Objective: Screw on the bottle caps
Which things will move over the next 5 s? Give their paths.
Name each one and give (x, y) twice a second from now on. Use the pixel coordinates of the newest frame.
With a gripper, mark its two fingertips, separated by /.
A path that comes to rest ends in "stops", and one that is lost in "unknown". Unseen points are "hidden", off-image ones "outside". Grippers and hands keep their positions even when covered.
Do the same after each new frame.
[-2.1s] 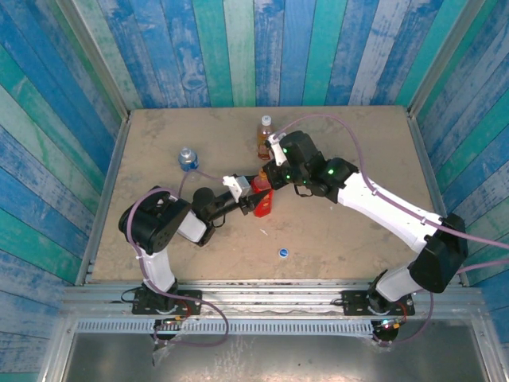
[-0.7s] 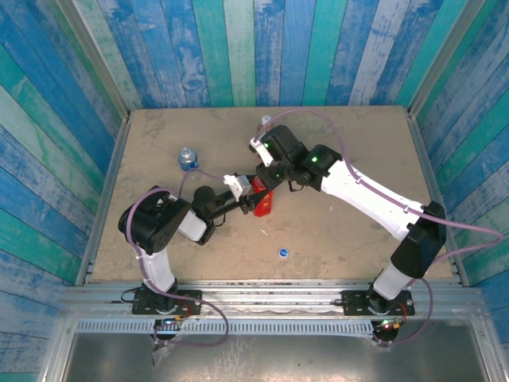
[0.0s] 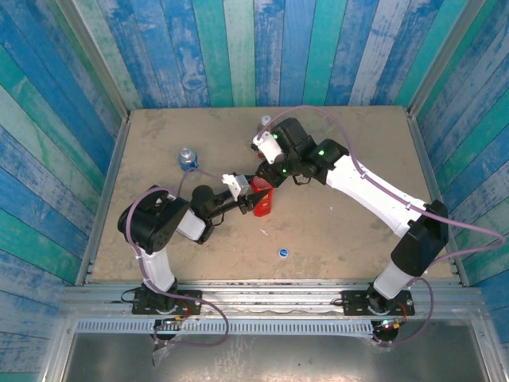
robot's right gripper: (258, 174)/(264, 168) (258, 173)/(263, 167) (258, 174)/(264, 167) (256, 174)/(269, 162) (263, 166)/(269, 162) (263, 169)/(268, 164) (263, 172)/(268, 168) (263, 172)/(268, 169) (264, 173)/(270, 169) (262, 175)/(266, 172) (265, 179)/(268, 178)

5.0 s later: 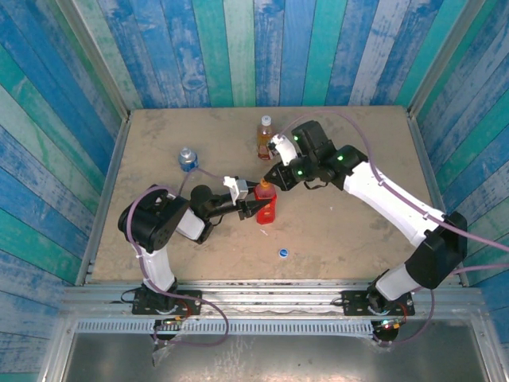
red-labelled bottle: (266, 202) (266, 202) (266, 202) (266, 202) (266, 202) (266, 204) (267, 210) (268, 214) (268, 215) (268, 214) (265, 210)
orange cap: (265, 182) (264, 181) (264, 181) (264, 181) (265, 182) (266, 185) (268, 190) stops
robot's left gripper: (265, 186)/(270, 199) (265, 185)/(270, 199) (265, 185)/(270, 199) (266, 186)/(270, 200) (266, 186)/(270, 199) (266, 187)/(270, 201) (265, 187)/(269, 201) (271, 200)/(272, 215) (271, 200)/(272, 215) (271, 200)/(273, 215) (267, 186)/(273, 200)
robot's right gripper: (265, 179)/(268, 178) (269, 185)/(273, 183) (263, 175)/(266, 173) (269, 187)/(271, 186) (268, 178)/(273, 176) (268, 186)/(270, 184) (267, 203)/(275, 189) (272, 204)/(270, 186) (271, 202)/(268, 188) (269, 201)/(268, 193) (265, 187)/(269, 180)

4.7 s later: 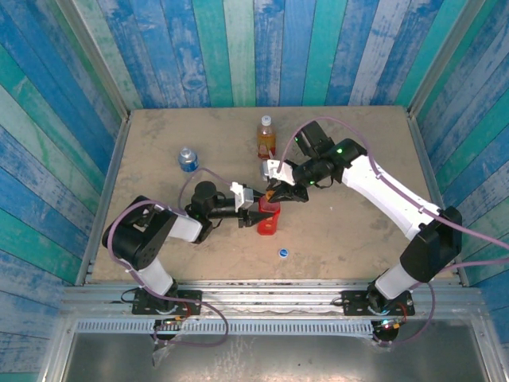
red-labelled bottle: (269, 214) (262, 207) (256, 199) (252, 195) stops
robot's left gripper: (271, 198)/(273, 214) (265, 179)/(273, 191) (258, 176)/(267, 190) (258, 188)/(264, 203) (259, 190)/(264, 204) (258, 189)/(263, 204) (258, 189)/(263, 204) (259, 190)/(264, 205) stops
robot's right gripper: (269, 201)/(268, 193) (265, 179)/(272, 174) (266, 187)/(282, 171) (277, 205)/(278, 186) (269, 204)/(266, 193) (267, 202)/(267, 193) (262, 199)/(275, 190) (268, 210)/(269, 192) (271, 208)/(267, 196) (267, 204)/(271, 196) (268, 210)/(278, 194)

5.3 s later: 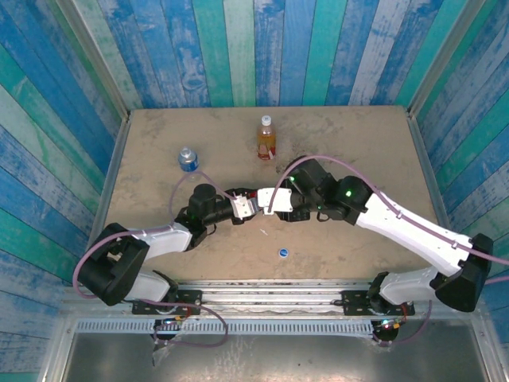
robot's right gripper: (276, 210)/(274, 192) (273, 206)/(270, 195) (270, 205)/(267, 195) (264, 202)/(269, 196) (268, 207)/(273, 190) (270, 207)/(269, 196) (265, 201)/(272, 196) (276, 206)/(278, 189) (273, 207)/(269, 194) (269, 207)/(271, 198) (271, 211)/(276, 199)

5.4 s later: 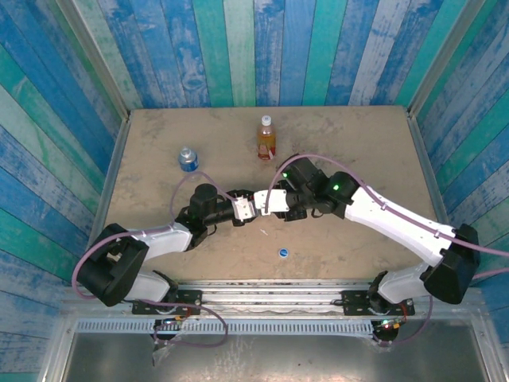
red-labelled bottle: (252, 201) (252, 201) (252, 200) (251, 198) (251, 198) (254, 202) (260, 202) (267, 199) (277, 182) (288, 164) (296, 150)
orange cap: hidden hidden (269, 199) (270, 199) (269, 198) (266, 185) (267, 181) (270, 181) hidden hidden hidden
robot's left gripper: (262, 194)/(266, 209) (262, 194)/(266, 209) (261, 193)/(265, 208) (260, 192)/(264, 207) (259, 191)/(264, 206) (259, 187)/(265, 201) (262, 186)/(267, 199) (256, 178)/(268, 205) (244, 172)/(257, 194) (239, 169)/(255, 189) (233, 167)/(251, 185)
robot's right gripper: (274, 211)/(271, 197) (271, 207)/(270, 198) (269, 205)/(273, 197) (267, 201)/(274, 198) (266, 200)/(273, 198) (264, 195)/(278, 177) (257, 187)/(267, 178) (269, 178)/(277, 173) (298, 123)/(306, 121) (291, 123)/(299, 121) (287, 126)/(303, 120)

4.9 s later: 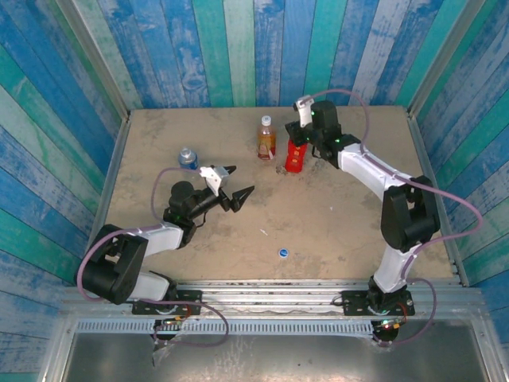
clear bottle with blue label: (188, 162) (188, 162) (188, 162) (188, 162) (189, 163) (195, 165) (223, 179) (259, 198) stops
robot's left gripper: (236, 168)/(253, 187) (207, 149)/(230, 161) (169, 128)/(197, 130) (178, 145)/(203, 147) (183, 154)/(203, 156) (186, 155)/(202, 157) (225, 164)/(238, 172) (262, 187)/(269, 205) (257, 191)/(268, 212) (254, 183)/(267, 205) (257, 186)/(269, 209)
robot's right gripper: (287, 126)/(300, 121) (289, 122)/(312, 110) (274, 139)/(296, 122) (273, 141)/(294, 124) (272, 143)/(292, 126) (270, 147)/(290, 129) (276, 154)/(297, 138) (291, 169)/(316, 152) (296, 164)/(323, 150) (295, 169)/(321, 154) (297, 172)/(323, 157)

